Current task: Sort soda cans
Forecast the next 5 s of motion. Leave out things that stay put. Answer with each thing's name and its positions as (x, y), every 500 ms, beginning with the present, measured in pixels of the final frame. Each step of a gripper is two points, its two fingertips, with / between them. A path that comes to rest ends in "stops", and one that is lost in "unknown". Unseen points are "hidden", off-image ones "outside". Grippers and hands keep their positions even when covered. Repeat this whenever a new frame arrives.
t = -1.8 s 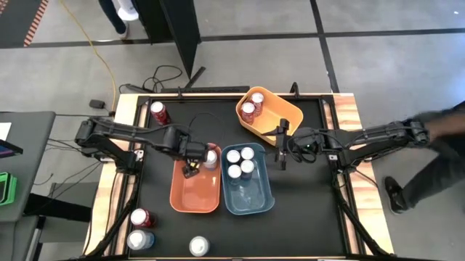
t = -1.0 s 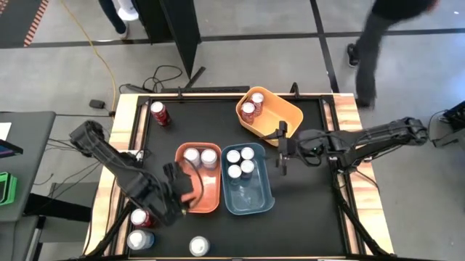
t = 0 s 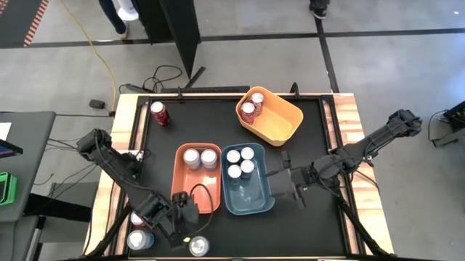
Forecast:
robot's left gripper: (192, 216)/(192, 237) (195, 232)/(192, 255) (197, 234)/(196, 256) (197, 234)/(195, 256) (199, 233)/(198, 255) (202, 230)/(202, 251) (206, 231)/(205, 252) (207, 232)/(206, 249) (202, 234)/(200, 253) (202, 205)/(203, 224) (199, 178)/(204, 195)

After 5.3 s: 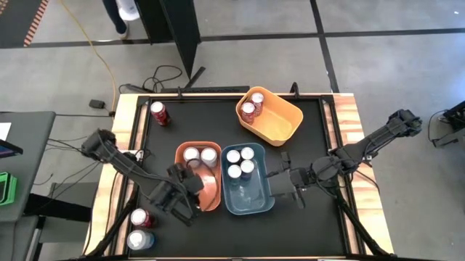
salmon-orange plastic bin: (196, 176) (191, 177) (186, 177) stops
robot's left gripper: (192, 177)/(198, 192) (184, 169)/(192, 181) (183, 164)/(192, 176) (184, 164)/(193, 176) (181, 163)/(191, 177) (179, 160)/(190, 175) (182, 159)/(193, 174) (175, 159)/(186, 175) (148, 195)/(159, 211) (128, 222)/(144, 234) (127, 242)/(147, 250)
robot's right gripper: (270, 196)/(265, 177) (268, 192)/(263, 172) (268, 192)/(263, 172) (268, 192)/(263, 172) (268, 192)/(263, 172) (268, 192)/(263, 172) (268, 192)/(263, 172) (268, 192)/(264, 172) (267, 190)/(263, 171) (262, 179)/(259, 159) (260, 173)/(258, 153)

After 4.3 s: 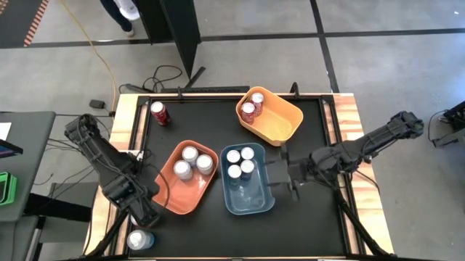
robot's left gripper: (133, 205)/(146, 220) (130, 235)/(149, 243) (122, 240)/(142, 248) (125, 236)/(144, 244) (127, 240)/(147, 247) (129, 243)/(149, 250) (127, 234)/(147, 241) (123, 239)/(143, 247) (124, 240)/(143, 249) (128, 237)/(147, 246) (132, 237)/(149, 246)
robot's right gripper: (264, 185)/(260, 164) (260, 172)/(258, 153) (264, 183)/(260, 163) (277, 206)/(269, 188) (280, 211)/(271, 193) stops

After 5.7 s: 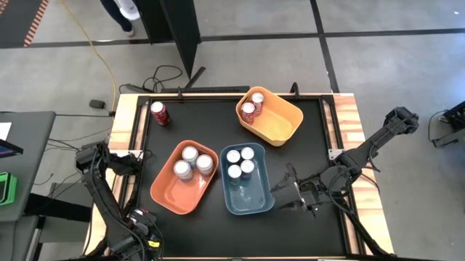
robot's left gripper: (133, 237)/(149, 245) (133, 236)/(148, 245) (138, 236)/(152, 244) (149, 237)/(164, 243) (159, 229)/(174, 237) (164, 223)/(178, 231) (161, 219)/(176, 227) (177, 200)/(193, 207) (192, 171)/(206, 179) (186, 168)/(199, 178) (185, 168)/(197, 177)

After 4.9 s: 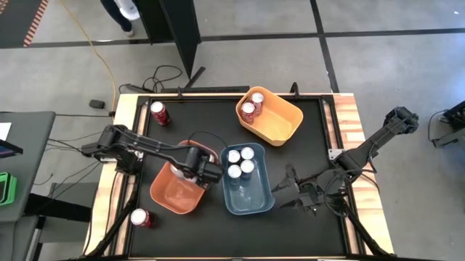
robot's left gripper: (185, 168)/(197, 177) (187, 167)/(200, 177) (188, 167)/(202, 178) (184, 167)/(198, 179) (188, 164)/(204, 177) (196, 159)/(210, 174) (199, 142)/(213, 160) (170, 110)/(188, 122) (150, 96)/(169, 102) (150, 97)/(167, 102) (151, 105)/(168, 110)
robot's right gripper: (281, 208)/(272, 191) (281, 208)/(272, 191) (281, 208)/(272, 191) (281, 208)/(272, 191) (281, 208)/(272, 191) (281, 208)/(272, 191) (279, 203)/(272, 185) (270, 184)/(267, 165) (264, 165)/(263, 147) (266, 163)/(265, 145) (268, 163)/(267, 145)

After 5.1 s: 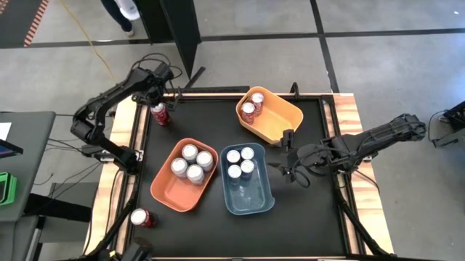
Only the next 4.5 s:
red soda can: (161, 114) (161, 114) (161, 114) (161, 114) (162, 114) (162, 113) (161, 111) (185, 104) (227, 99) (252, 105)
robot's left gripper: (151, 105)/(168, 110) (153, 108)/(170, 113) (155, 108)/(171, 112) (155, 109)/(171, 112) (157, 109)/(169, 112) (157, 109)/(170, 113) (156, 104)/(168, 110) (178, 97)/(188, 105) (220, 92)/(228, 103) (250, 99)/(256, 112)
robot's right gripper: (267, 163)/(267, 145) (267, 163)/(267, 146) (267, 163)/(266, 145) (267, 163)/(266, 145) (267, 163)/(267, 146) (267, 163)/(267, 146) (266, 163)/(266, 145) (265, 164)/(265, 146) (273, 165)/(272, 144) (302, 145)/(302, 123)

